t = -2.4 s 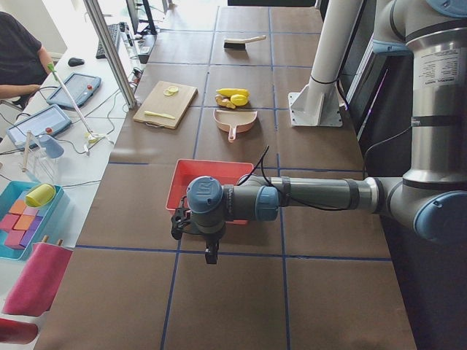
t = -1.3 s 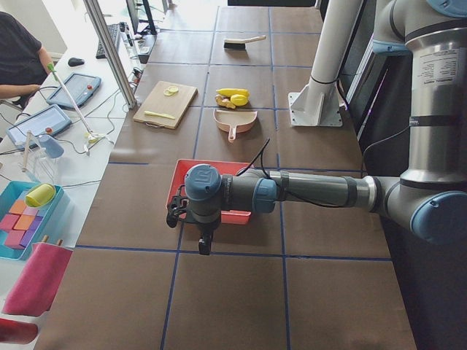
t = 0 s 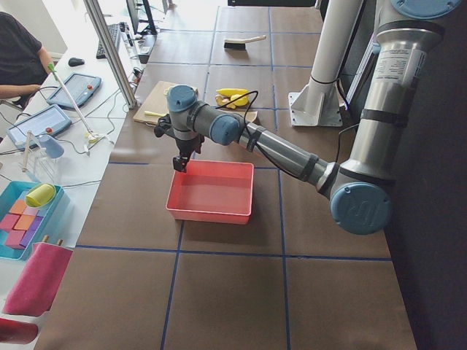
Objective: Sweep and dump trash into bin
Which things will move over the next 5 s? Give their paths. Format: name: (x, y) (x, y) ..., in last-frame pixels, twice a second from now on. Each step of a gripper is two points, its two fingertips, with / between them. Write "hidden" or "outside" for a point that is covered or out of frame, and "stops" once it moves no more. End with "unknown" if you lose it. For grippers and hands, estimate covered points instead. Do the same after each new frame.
robot's left gripper: (185, 172)/(198, 155) (189, 158)/(202, 141) (193, 154)/(206, 138) (193, 152)/(206, 136) (193, 151)/(206, 136) (193, 152)/(206, 136) (192, 146)/(206, 131) (200, 127)/(217, 116) (211, 121)/(230, 116) (217, 123)/(236, 120) (224, 125)/(242, 123)
robot's right gripper: (233, 5)/outside (235, 23)/(237, 18) (245, 35)/(247, 29) (251, 40)/(253, 34) (252, 42)/(254, 36) (253, 43)/(254, 39) (253, 42)/(254, 40) (253, 41)/(253, 39) (251, 42)/(251, 41) (249, 46)/(249, 44) (246, 47)/(247, 45)

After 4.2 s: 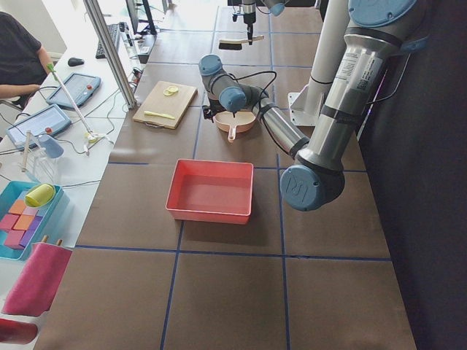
wooden hand brush with black bristles: (236, 43) (235, 45) (233, 48) (232, 50) (232, 50) (233, 50) (235, 53) (236, 55) (238, 58) (240, 61) (242, 70)
robot's left gripper: (215, 122)/(234, 117) (219, 123)/(238, 121) (224, 126)/(242, 123) (219, 130)/(237, 129) (223, 132)/(241, 131) (226, 134)/(242, 133) (224, 138)/(232, 138) (225, 136)/(231, 136) (228, 136)/(234, 135) (232, 135)/(238, 134) (232, 134)/(238, 133)
robot's right gripper: (250, 44)/(250, 42) (248, 46)/(248, 44) (246, 48)/(247, 46) (247, 49)/(248, 47) (248, 50)/(248, 48) (248, 50)/(248, 48) (249, 51)/(249, 49) (250, 53)/(250, 51) (254, 57)/(254, 55) (254, 61)/(254, 58) (255, 71)/(255, 68)

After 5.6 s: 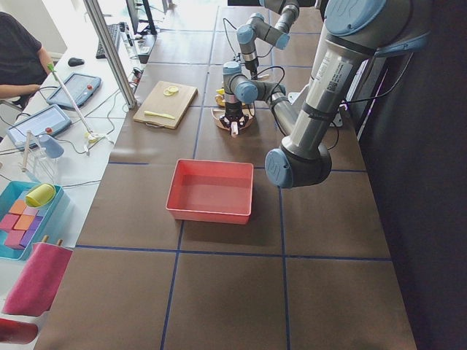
wooden hand brush with black bristles: (244, 82) (243, 87) (242, 92) (242, 94) (243, 93) (244, 91) (244, 89) (244, 87) (244, 85) (241, 78) (237, 71)
beige dustpan: (233, 119) (233, 118) (233, 117) (234, 117) (234, 117) (234, 117) (234, 116) (233, 115) (232, 115) (230, 112) (228, 108)
yellow toy corn cob: (233, 92) (232, 98) (232, 104) (232, 107) (232, 107) (231, 107) (231, 107) (230, 106) (229, 106) (228, 103) (226, 100)
tan toy ginger root: (225, 102) (224, 107) (224, 111) (224, 114) (224, 114) (225, 114) (224, 114) (223, 114) (223, 113) (222, 110) (220, 107)
robot's right gripper: (256, 84)/(256, 81) (255, 95)/(255, 92) (257, 102)/(257, 99) (259, 106)/(259, 103) (259, 106)/(259, 103) (259, 105)/(259, 102) (259, 103)/(259, 100) (261, 97)/(261, 95) (261, 91)/(261, 88) (259, 82)/(259, 79) (253, 76)/(254, 73)

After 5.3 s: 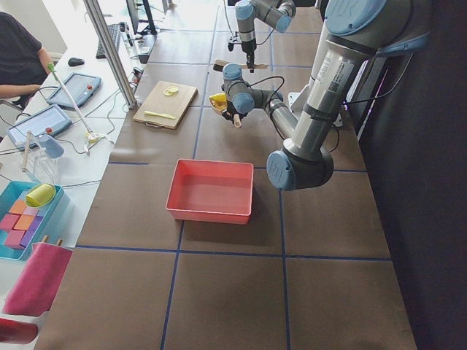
wooden hand brush with black bristles: (235, 66) (236, 59) (236, 51) (237, 43) (237, 39) (239, 37) stops
beige dustpan: (227, 106) (219, 103) (211, 100) (203, 97) (196, 108) (191, 134) (187, 163) (184, 182) (183, 197) (183, 200) (184, 203)
yellow toy corn cob: (225, 98) (216, 94) (208, 91) (200, 87) (193, 97) (188, 121) (183, 149) (181, 166) (182, 178) (191, 178) (201, 177)
tan toy ginger root: (220, 106) (212, 103) (204, 100) (196, 96) (190, 108) (185, 134) (180, 163) (177, 181) (176, 194) (179, 195) (183, 196)
robot's left gripper: (234, 123)/(240, 122) (229, 120)/(236, 118) (223, 118)/(230, 116) (218, 114)/(225, 112) (212, 128)/(219, 125) (206, 154)/(214, 151) (202, 192)/(211, 189) (200, 217)/(210, 215) (194, 221)/(205, 220) (200, 213)/(211, 213) (198, 218)/(209, 219)
robot's right gripper: (252, 72)/(252, 69) (254, 61)/(254, 58) (254, 53)/(254, 50) (253, 45)/(253, 43) (253, 40)/(253, 37) (253, 37)/(253, 34) (255, 36)/(255, 34) stops

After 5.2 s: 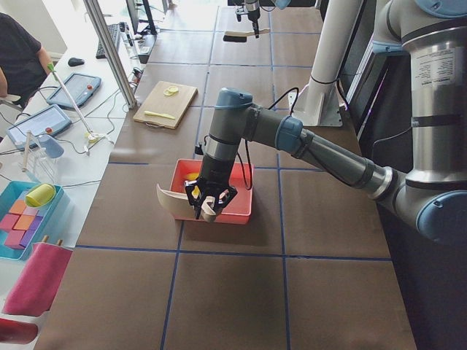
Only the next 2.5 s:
beige dustpan: (185, 203) (187, 183) (189, 163) (192, 145) (201, 133) (208, 124)
robot's left gripper: (198, 218)/(209, 219) (197, 211)/(208, 210) (197, 180)/(208, 179) (211, 156)/(220, 155) (221, 141)/(229, 140) (225, 134)/(233, 133)

